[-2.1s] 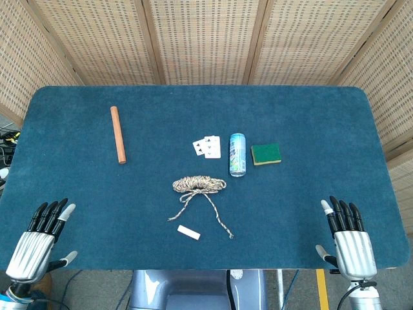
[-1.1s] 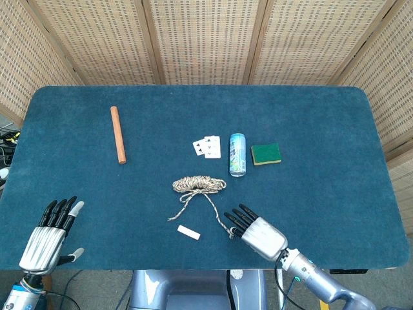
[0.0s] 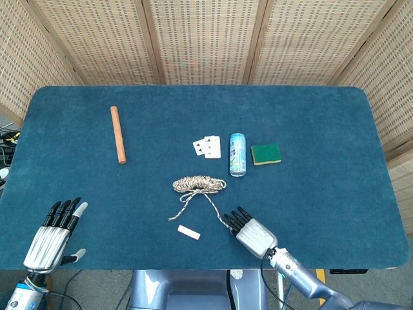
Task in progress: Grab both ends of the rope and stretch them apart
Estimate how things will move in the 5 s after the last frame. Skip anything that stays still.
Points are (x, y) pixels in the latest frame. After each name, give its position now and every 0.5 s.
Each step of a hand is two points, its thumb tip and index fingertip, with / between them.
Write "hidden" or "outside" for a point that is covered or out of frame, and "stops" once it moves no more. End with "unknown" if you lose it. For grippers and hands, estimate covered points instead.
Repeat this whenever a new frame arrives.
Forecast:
left robot hand: (85, 251)/(86, 203) (85, 251)/(86, 203) (85, 251)/(86, 203) (85, 251)/(87, 204) (85, 251)/(87, 204) (86, 251)/(88, 204) (102, 236)/(113, 196) (139, 221)/(153, 197) (166, 219)/(178, 205) (170, 225)/(184, 207) (173, 221)/(186, 202)
right robot hand: (234, 234)/(230, 229) (248, 226)/(240, 214) (245, 227)/(237, 211) (240, 226)/(235, 213) (241, 224)/(237, 215) (240, 223)/(237, 217) (240, 218)/(238, 214) stops

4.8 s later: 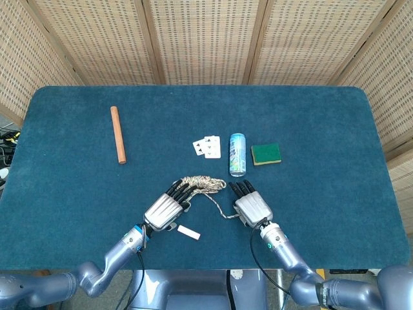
coiled speckled rope: (200, 189) (200, 189) (199, 189) (199, 189) (199, 189) (199, 189) (199, 188) (199, 188) (196, 186) (192, 187) (190, 188)
left robot hand: (176, 225)/(189, 206) (170, 216)/(180, 196) (165, 210)/(174, 192) (163, 208)/(171, 195) (163, 206)/(168, 197) (164, 205)/(168, 200) (164, 204)/(167, 201) (155, 200)/(158, 197) (129, 185)/(131, 181) (105, 178)/(107, 174) (99, 183)/(102, 156)
right robot hand: (240, 216)/(237, 212) (241, 217)/(238, 213) (241, 217)/(238, 213) (241, 217)/(238, 213) (241, 216)/(238, 212) (241, 216)/(238, 212) (241, 216)/(239, 212) (245, 212)/(243, 209) (261, 200)/(258, 196) (282, 193)/(280, 189) (289, 195)/(283, 170)

